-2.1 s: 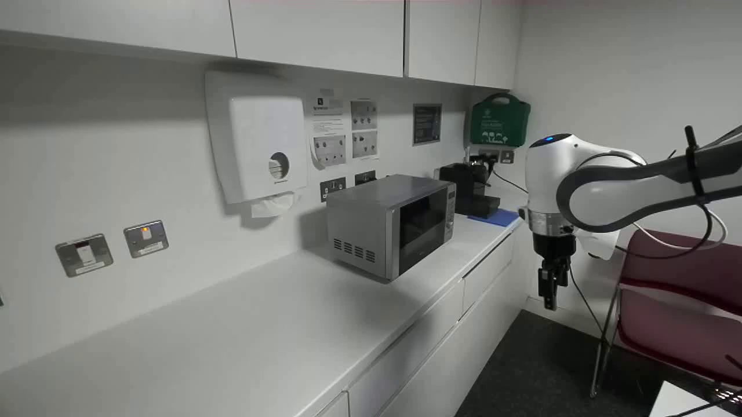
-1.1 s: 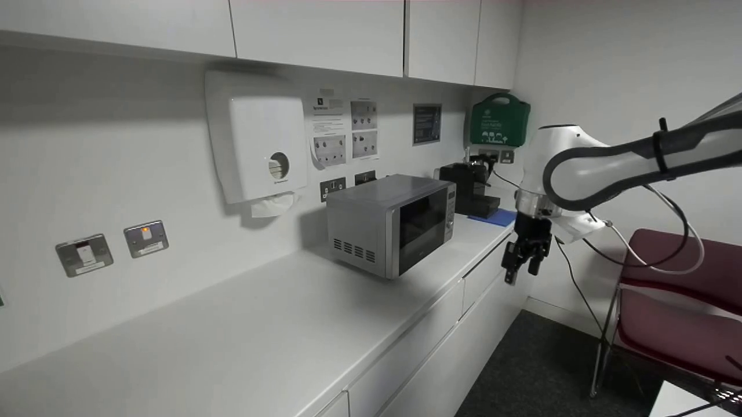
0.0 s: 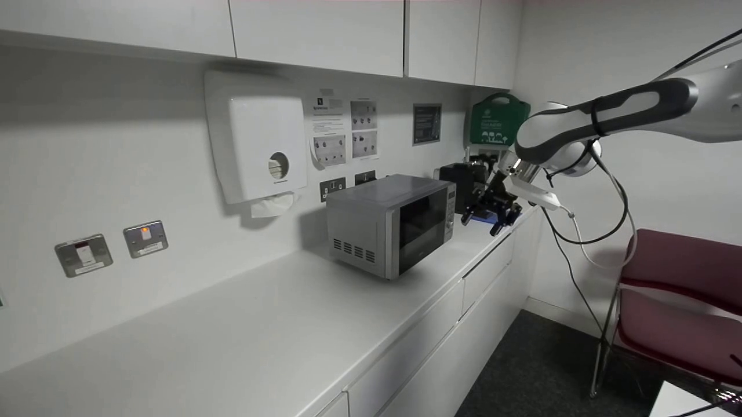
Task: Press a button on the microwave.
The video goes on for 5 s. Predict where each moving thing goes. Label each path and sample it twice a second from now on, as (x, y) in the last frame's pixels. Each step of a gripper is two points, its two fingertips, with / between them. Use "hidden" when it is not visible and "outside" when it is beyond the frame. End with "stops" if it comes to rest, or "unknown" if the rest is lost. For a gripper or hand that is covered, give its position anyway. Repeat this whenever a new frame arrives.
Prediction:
gripper: (491, 235)/(465, 226) (490, 234)/(463, 224) (484, 212)/(462, 195) (478, 188)/(464, 166) (465, 166)/(456, 141) (465, 167)/(456, 142) (465, 167)/(456, 142) (475, 163)/(468, 137) (484, 173)/(481, 148) (480, 197)/(476, 173) (486, 208)/(481, 185)

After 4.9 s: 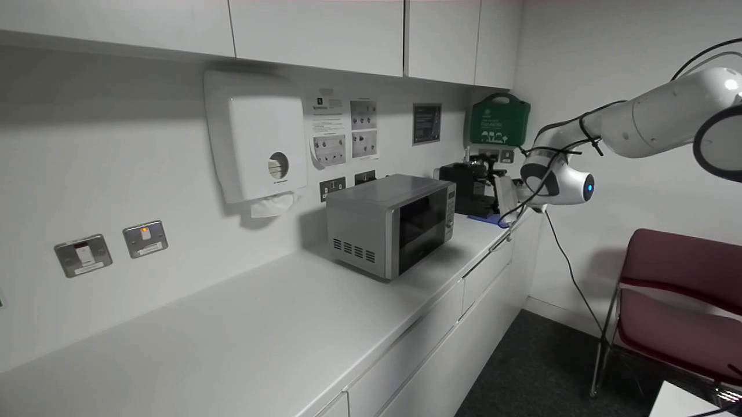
gripper: (484, 206)/(480, 183) (482, 219)/(475, 197) (481, 223)/(473, 200) (480, 223)/(473, 201) (473, 215)/(469, 199) (467, 209)/(466, 207) (460, 206)/(460, 206) (456, 206)/(456, 206) stops

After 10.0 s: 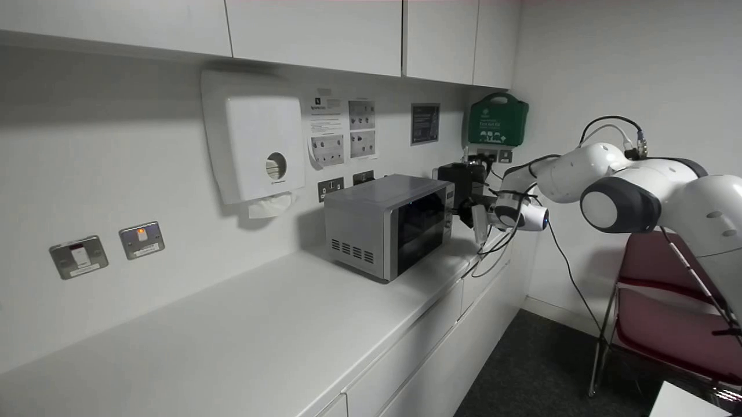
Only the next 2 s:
gripper: (451, 212)/(451, 212) (473, 194)/(473, 194) (494, 215)/(494, 215) (525, 252)/(525, 252) (538, 244)/(535, 243)

